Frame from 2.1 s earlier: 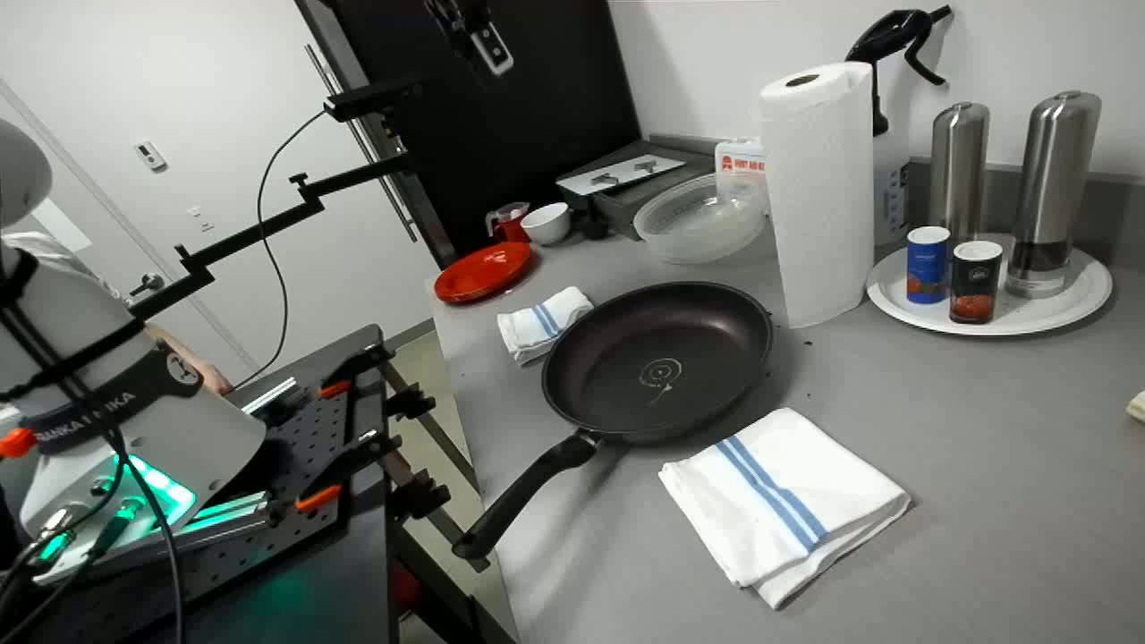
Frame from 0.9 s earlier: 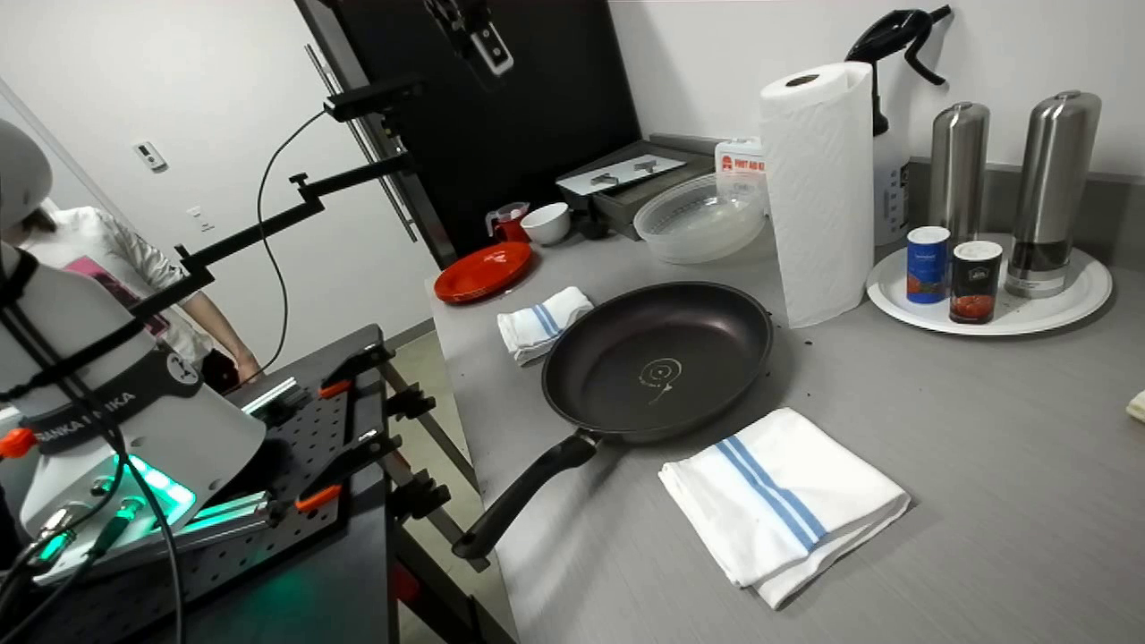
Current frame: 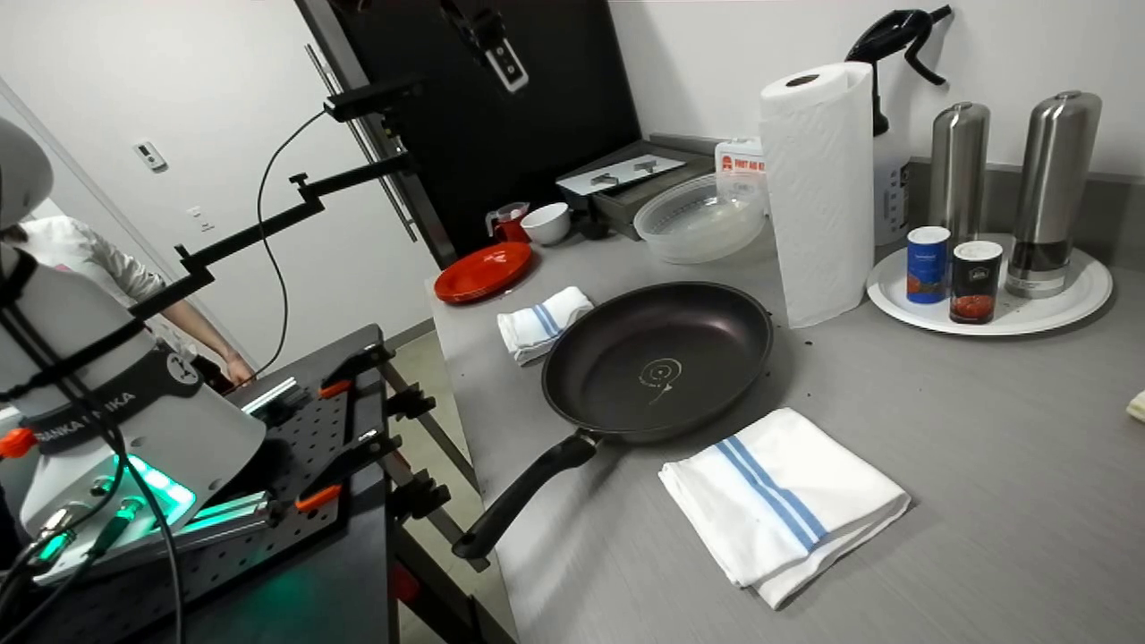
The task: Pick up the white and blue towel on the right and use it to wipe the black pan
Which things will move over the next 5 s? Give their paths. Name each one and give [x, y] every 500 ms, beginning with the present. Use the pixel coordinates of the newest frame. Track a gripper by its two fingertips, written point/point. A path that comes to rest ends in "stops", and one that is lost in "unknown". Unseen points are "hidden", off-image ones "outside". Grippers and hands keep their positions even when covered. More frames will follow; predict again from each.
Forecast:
gripper: [525, 86]/[519, 96] [589, 128]/[597, 119] [659, 166]/[689, 139] [694, 220]/[739, 182] [724, 243]/[748, 198] [718, 304]/[726, 252] [709, 356]/[716, 297] [708, 415]/[722, 348] [719, 452]/[742, 380] [742, 474]/[767, 401] [750, 506]/[777, 432]

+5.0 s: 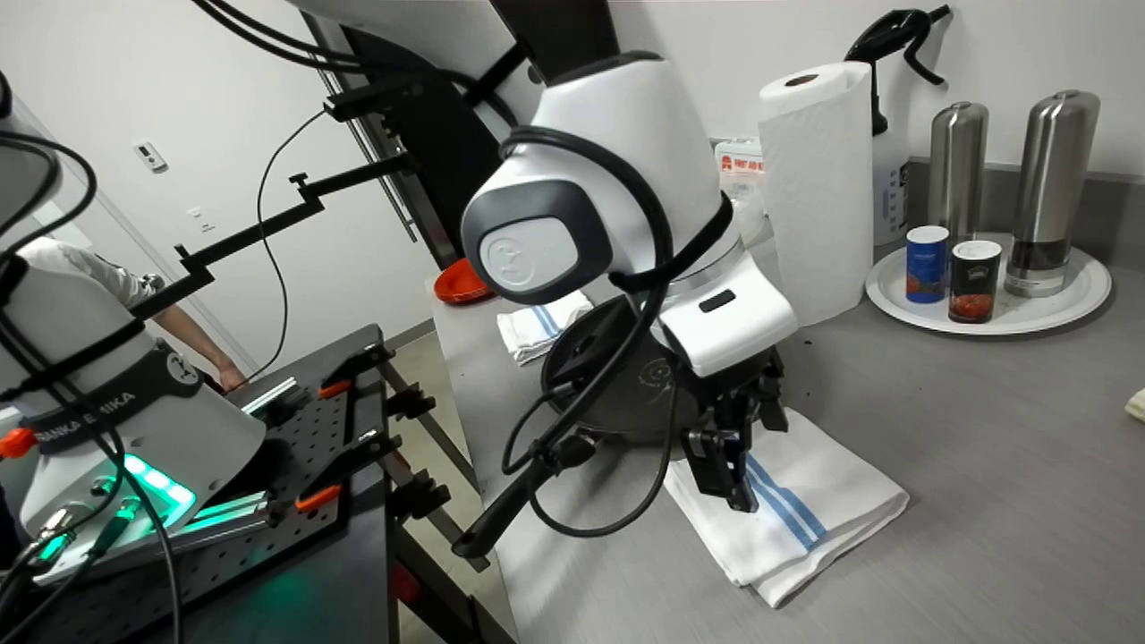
gripper: [750, 506]/[777, 432] [752, 498]/[778, 428] [751, 513]/[782, 443] [736, 523]/[772, 454] [732, 516]/[767, 450] [735, 523]/[769, 457] [746, 514]/[770, 467] [759, 501]/[767, 486] [760, 500]/[767, 486] [762, 497]/[777, 469] [769, 485]/[773, 478]

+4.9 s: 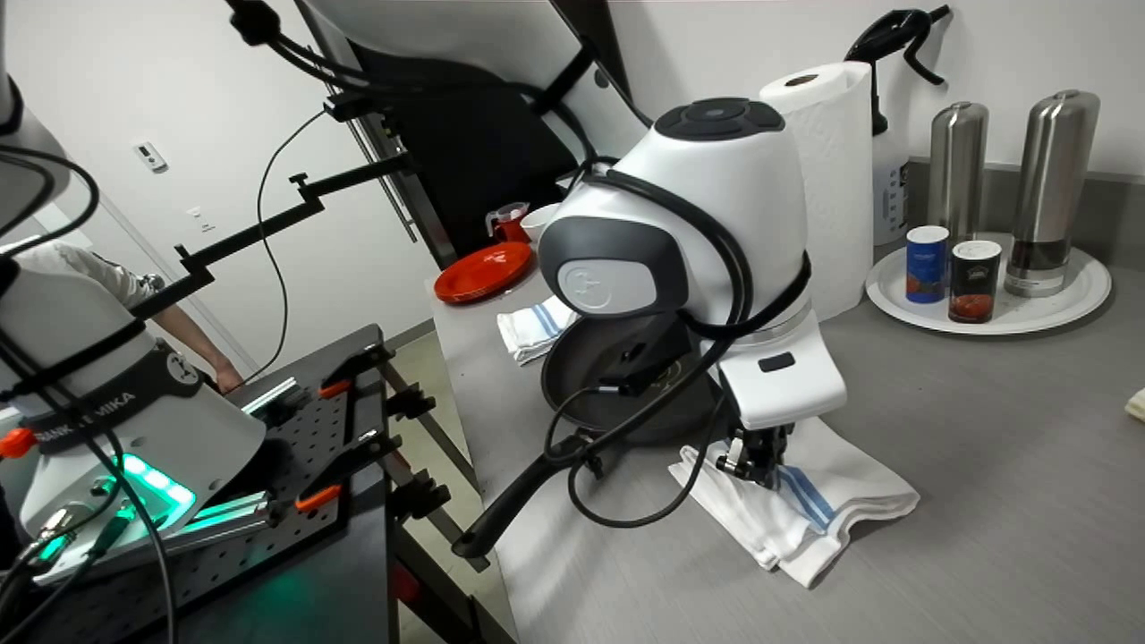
white towel with blue stripes: [793, 495] [807, 454] [821, 412] [792, 295] [708, 233] [674, 246] [660, 280] [647, 313] [667, 348] [686, 370] [698, 382]
gripper: [769, 485]/[773, 478] [769, 483]/[772, 477] [788, 413]/[790, 408] [783, 270]/[784, 265] [685, 207]/[685, 203] [645, 227]/[645, 224] [623, 271]/[623, 268] [627, 298]/[626, 295] [654, 335]/[654, 331] [672, 360]/[671, 356] [684, 380]/[684, 376]

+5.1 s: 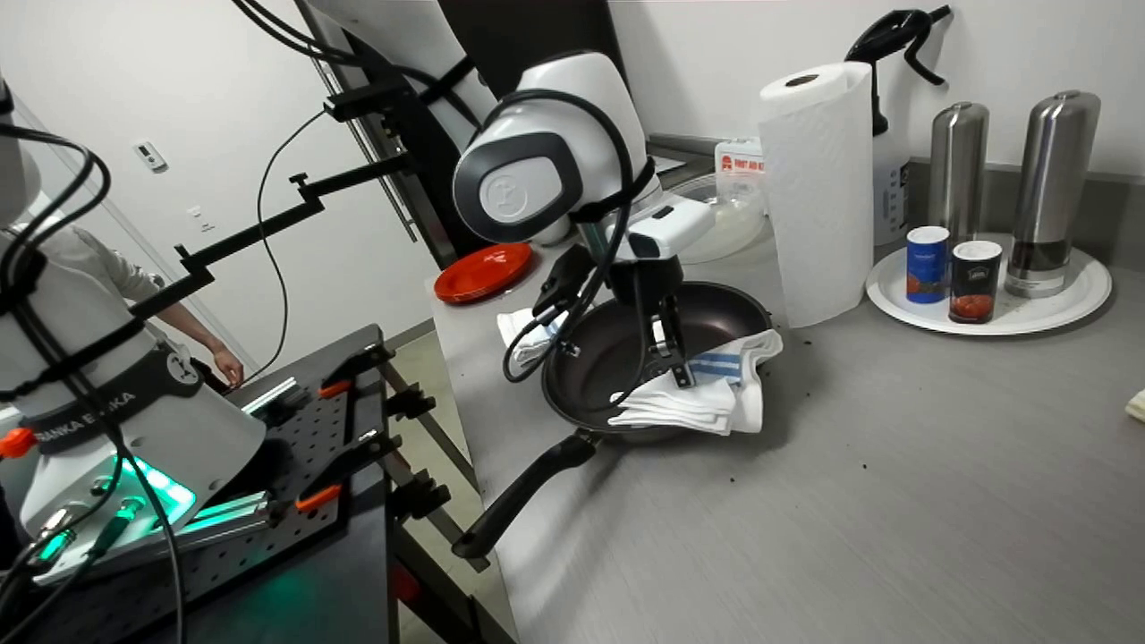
white towel with blue stripes: [701, 385] [704, 385] [705, 385] [701, 385] [683, 385] [665, 385] [639, 373] [612, 357] [586, 344] [581, 332] [613, 302]
black frying pan: [644, 374] [644, 374] [644, 374] [644, 374] [644, 374] [644, 374] [644, 374] [642, 373] [633, 370] [620, 364] [617, 363]
gripper: [687, 384]/[687, 380] [696, 396]/[695, 392] [702, 408]/[702, 404] [702, 410]/[702, 406] [692, 417]/[691, 413] [669, 410]/[669, 406] [633, 377]/[633, 373] [610, 364]/[611, 360] [582, 354]/[583, 350] [573, 336]/[574, 332] [613, 289]/[613, 285]

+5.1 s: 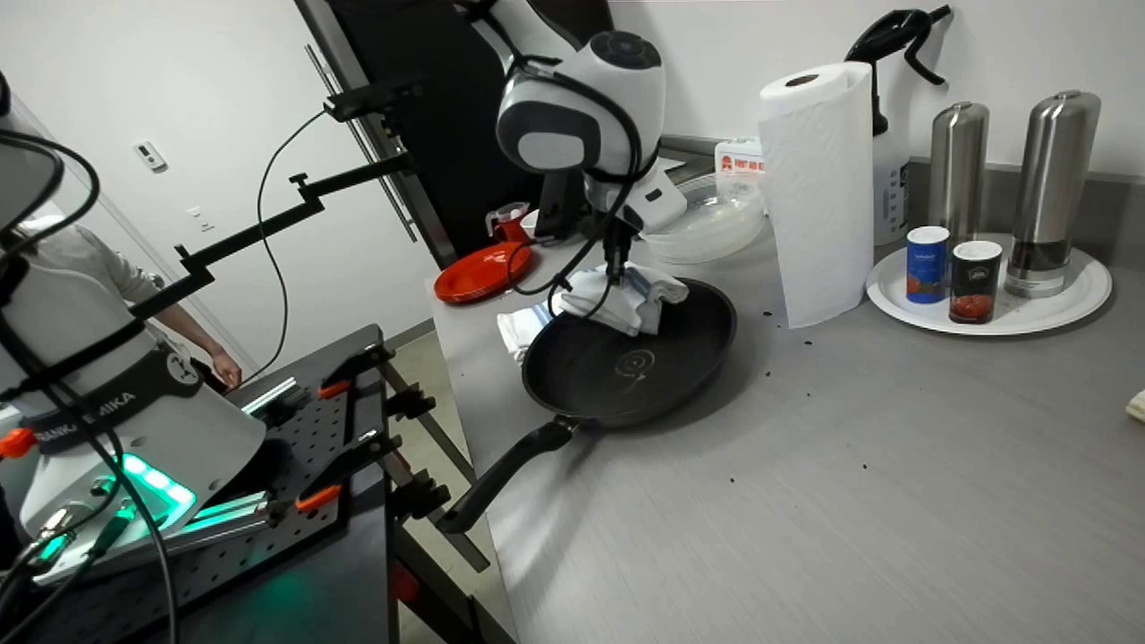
white towel with blue stripes: [619, 297] [645, 287] [692, 290] [733, 324] [766, 377] [798, 431] [806, 466] [801, 480] [797, 488] [794, 496] [793, 501]
gripper: [617, 283]/[617, 279] [635, 271]/[635, 268] [675, 269]/[674, 266] [739, 297]/[738, 293] [776, 349]/[776, 345] [783, 404]/[783, 399] [777, 441]/[778, 435] [774, 457]/[775, 452] [772, 465]/[772, 460] [766, 477]/[767, 469] [764, 470]/[770, 427]

